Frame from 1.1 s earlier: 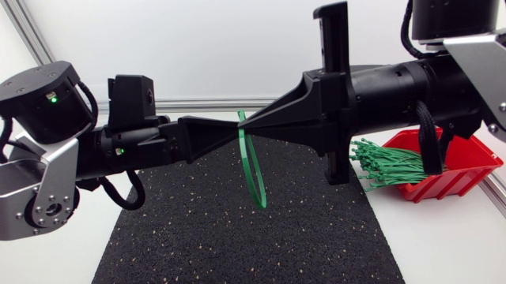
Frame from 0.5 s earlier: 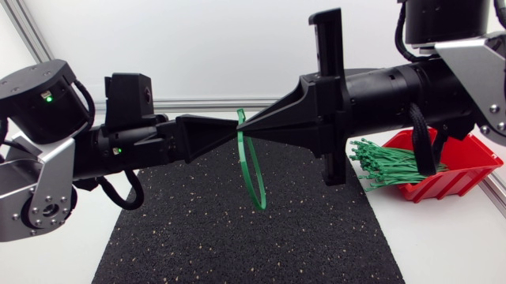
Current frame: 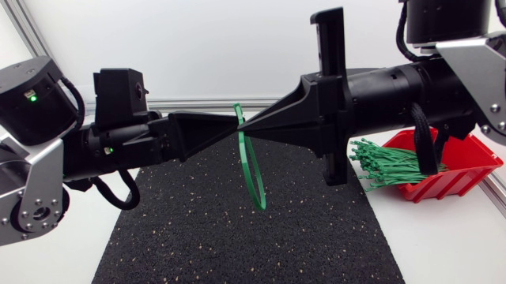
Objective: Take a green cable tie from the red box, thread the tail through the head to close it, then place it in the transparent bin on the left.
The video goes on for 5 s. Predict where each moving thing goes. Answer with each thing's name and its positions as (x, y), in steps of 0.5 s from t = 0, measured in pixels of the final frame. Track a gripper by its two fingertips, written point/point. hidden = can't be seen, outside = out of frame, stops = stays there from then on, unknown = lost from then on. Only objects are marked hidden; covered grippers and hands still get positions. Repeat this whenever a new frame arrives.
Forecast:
green cable tie: (251, 159) (254, 165) (255, 168) (257, 170) (258, 174) (258, 181) (258, 183) (257, 184) (255, 183) (253, 180) (231, 161)
robot's left gripper: (247, 124)/(247, 124) (252, 135)/(252, 135) (252, 137)/(252, 137) (251, 145)/(251, 145) (246, 142)/(246, 142) (254, 154)/(254, 154) (255, 156)/(255, 156) (256, 158)/(256, 158) (252, 171)/(252, 171) (249, 164)/(249, 164) (228, 151)/(228, 151)
robot's right gripper: (235, 128)/(235, 128) (237, 122)/(237, 122) (237, 124)/(237, 124) (236, 126)/(236, 126) (242, 110)/(246, 128) (243, 111)/(248, 131) (236, 124)/(238, 134) (239, 134)/(239, 134) (236, 141)/(236, 141) (233, 139)/(237, 149) (258, 135)/(280, 159)

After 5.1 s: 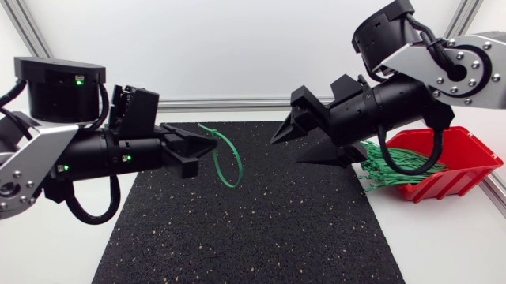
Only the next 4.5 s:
green cable tie: (225, 156) (125, 83) (105, 103) (105, 147) stops
robot's left gripper: (215, 144)/(215, 144) (116, 82)/(116, 82) (78, 62)/(78, 62) (76, 99)/(106, 99) (60, 95)/(100, 95) (62, 118)/(105, 118) (58, 136)/(103, 136) (50, 155)/(97, 155) (54, 169)/(100, 169) (57, 177)/(103, 178)
robot's right gripper: (268, 142)/(294, 161) (313, 136)/(350, 140) (333, 126)/(375, 129) (342, 136)/(384, 137) (383, 126)/(428, 127) (411, 135)/(460, 138) (410, 153)/(459, 155) (397, 169)/(443, 168) stops

